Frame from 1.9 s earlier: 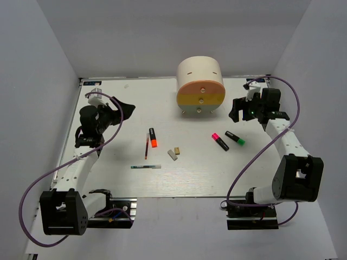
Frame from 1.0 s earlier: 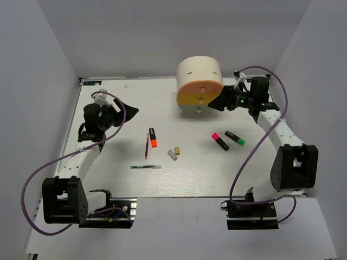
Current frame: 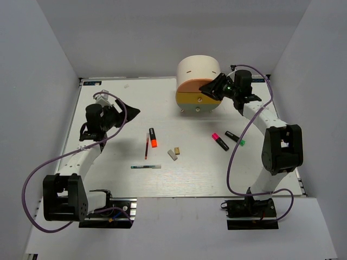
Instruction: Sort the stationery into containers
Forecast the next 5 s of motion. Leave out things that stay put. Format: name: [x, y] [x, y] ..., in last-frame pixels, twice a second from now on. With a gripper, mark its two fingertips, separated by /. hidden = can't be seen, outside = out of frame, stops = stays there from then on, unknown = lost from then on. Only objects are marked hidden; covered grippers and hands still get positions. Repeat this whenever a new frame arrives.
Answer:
orange drawer: [200, 86] [199, 85] [199, 85] [199, 85] [199, 85] [199, 85] [202, 90] [204, 93] stops
robot's left gripper: [129, 116]/[139, 110] [137, 122]/[146, 117] [141, 122]/[150, 117] [142, 123]/[151, 118] [142, 124]/[152, 119] [143, 124]/[153, 119] [145, 123]/[155, 118] [149, 126]/[159, 121] [145, 130]/[155, 127] [150, 130]/[155, 129] [150, 137]/[157, 136]
robot's right gripper: [200, 88]/[202, 91] [200, 94]/[202, 97] [199, 87]/[202, 92] [198, 86]/[201, 92] [199, 85]/[201, 90] [200, 86]/[201, 89] [205, 93]/[206, 95] [205, 99]/[208, 103] [205, 102]/[209, 109] [208, 112]/[209, 113] [209, 118]/[217, 116]

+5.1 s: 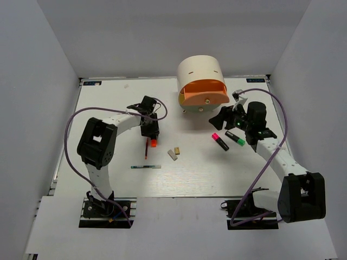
orange highlighter: [153, 138] [156, 132] [174, 95] [193, 76] hidden hidden hidden hidden hidden hidden hidden
pink highlighter: [220, 142] [220, 142] [220, 142] [220, 142] [220, 142] [220, 142] [220, 142] [220, 142] [220, 142] [214, 133] [210, 93]
robot's left gripper: [151, 136]/[158, 135] [153, 135]/[158, 135] [172, 90]/[176, 90] [193, 74]/[197, 75] [198, 72]/[206, 76] [194, 70]/[201, 73] [166, 109]/[176, 110] [160, 128]/[171, 127] [159, 130]/[170, 128] [152, 137]/[164, 135] [148, 141]/[160, 140]
robot's right gripper: [210, 120]/[220, 116] [214, 120]/[224, 116] [217, 118]/[217, 118] [217, 119]/[217, 119] [214, 125]/[221, 120] [219, 124]/[220, 123] [217, 143]/[225, 136] [218, 144]/[225, 139] [219, 142]/[222, 140] [212, 135]/[215, 130] [208, 97]/[211, 91]

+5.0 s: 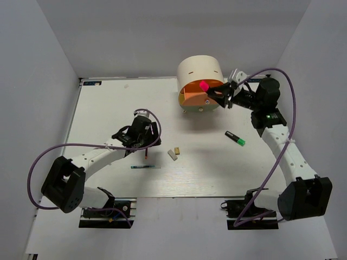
pink highlighter: [210, 92] [208, 81] [205, 86] [203, 90] stops
green highlighter: [235, 138] [235, 138] [235, 138] [235, 138] [235, 138] [235, 138] [234, 136] [227, 107] [213, 83] [202, 87] [197, 94]
robot's right gripper: [208, 94]/[211, 88] [205, 82]/[208, 77] [204, 81]/[209, 74] [235, 85]/[235, 85] [230, 131]/[238, 121] [232, 139]/[238, 131] [233, 141]/[234, 137] [224, 110]/[225, 105] [207, 79]/[209, 74] [201, 81]/[204, 73] [202, 81]/[202, 81]

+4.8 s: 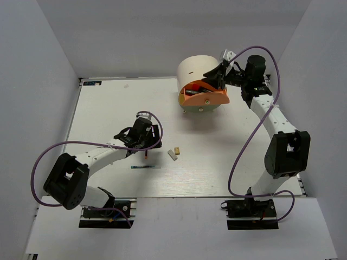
orange drawer: [204, 93] [204, 93] [204, 93] [204, 90] [203, 87] stops
robot's right gripper: [202, 78]/[203, 75] [201, 92]/[201, 92] [204, 101]/[204, 101] [204, 93]/[204, 93] [201, 89]/[201, 89] [202, 87]/[202, 86] [203, 113]/[208, 107] [203, 107]/[210, 107] [202, 101]/[208, 104] [203, 98]/[207, 100] [203, 100]/[206, 101]

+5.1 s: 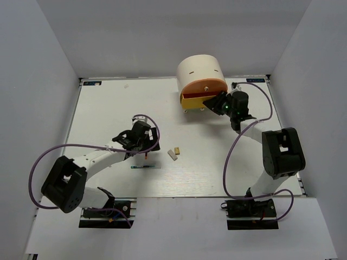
red pen: [147, 146] [147, 146] [147, 146] [149, 145] [167, 118] [187, 93] [196, 90] [197, 92] hidden hidden hidden
robot's left gripper: [142, 148]/[158, 146] [141, 148]/[156, 146] [145, 143]/[153, 142] [150, 140]/[150, 140] [169, 106]/[169, 106] [190, 88]/[191, 88] [199, 85]/[200, 85] [200, 86]/[201, 88] [197, 78]/[205, 86] [162, 94]/[178, 99] [118, 137]/[132, 127]
robot's right gripper: [204, 102]/[206, 104] [205, 108]/[208, 111] [203, 113]/[210, 117] [205, 119]/[213, 122] [211, 127]/[212, 127] [209, 133]/[209, 133] [209, 134]/[209, 134] [206, 136]/[209, 133] [203, 139]/[206, 134] [189, 150]/[188, 141] [161, 161]/[160, 153]

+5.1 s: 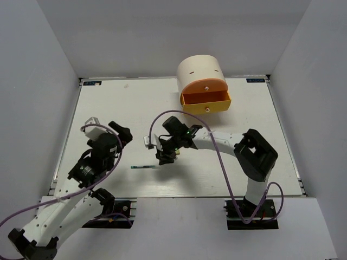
green pen: [146, 167] [146, 167] [146, 167] [152, 163] [162, 139] [179, 105] [192, 88] hidden hidden hidden hidden
robot's left gripper: [114, 139]/[128, 129] [100, 152]/[114, 139] [96, 155]/[110, 141] [99, 152]/[111, 139] [102, 150]/[115, 137] [111, 146]/[124, 135] [116, 144]/[130, 133] [119, 144]/[132, 133] [123, 143]/[137, 133] [126, 144]/[140, 135] [129, 143]/[143, 134]
robot's right gripper: [159, 164]/[157, 156] [156, 172]/[155, 164] [151, 166]/[151, 165] [158, 164]/[158, 164] [165, 142]/[165, 142] [183, 102]/[183, 101] [203, 89]/[203, 88] [206, 90]/[206, 89] [202, 110]/[202, 110] [204, 108]/[204, 108] [201, 102]/[201, 102]

